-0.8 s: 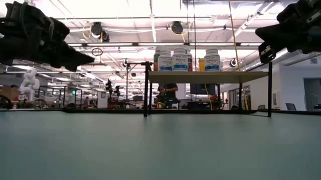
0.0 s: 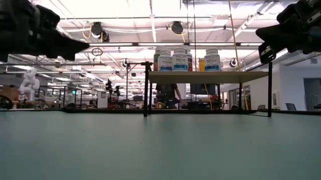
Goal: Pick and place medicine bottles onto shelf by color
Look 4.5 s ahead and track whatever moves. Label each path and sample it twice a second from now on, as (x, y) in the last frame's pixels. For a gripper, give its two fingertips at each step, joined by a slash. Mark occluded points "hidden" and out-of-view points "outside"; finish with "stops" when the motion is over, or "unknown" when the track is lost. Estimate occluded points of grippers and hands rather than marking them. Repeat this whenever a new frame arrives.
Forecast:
robot's left gripper: (89, 44)/(89, 44) (91, 43)/(91, 43) (91, 25)/(91, 25) (82, 41)/(82, 41) stops

